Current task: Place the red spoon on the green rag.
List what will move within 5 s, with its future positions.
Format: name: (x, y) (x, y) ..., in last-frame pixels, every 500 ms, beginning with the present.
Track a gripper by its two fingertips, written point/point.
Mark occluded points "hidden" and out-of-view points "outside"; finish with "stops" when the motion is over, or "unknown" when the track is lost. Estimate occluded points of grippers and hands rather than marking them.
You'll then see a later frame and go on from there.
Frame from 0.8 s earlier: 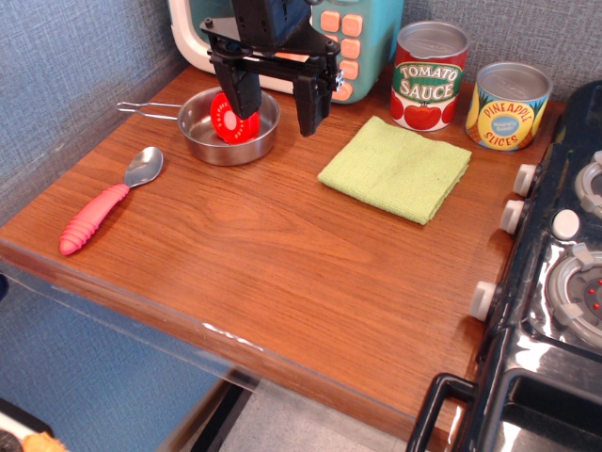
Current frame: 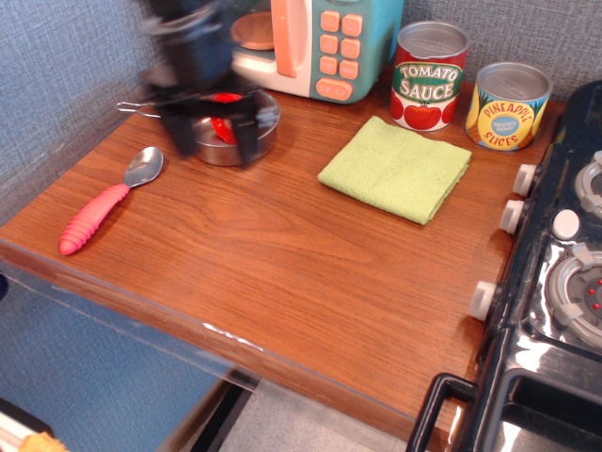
red-handled spoon: (111, 199) (111, 199) (100, 197) (97, 198) (110, 202) (182, 163) (291, 143) (369, 151) (392, 165) (394, 171) (393, 171)
black robot gripper: (185, 154)/(247, 166) (99, 189)/(156, 206) (53, 204)/(105, 225) (76, 204)/(108, 217) (92, 212)/(121, 221) (165, 173)/(195, 181) (275, 153)/(303, 160) (352, 162)/(378, 171) (368, 171)/(408, 185) (355, 146)/(412, 164) (277, 142)/(341, 163)

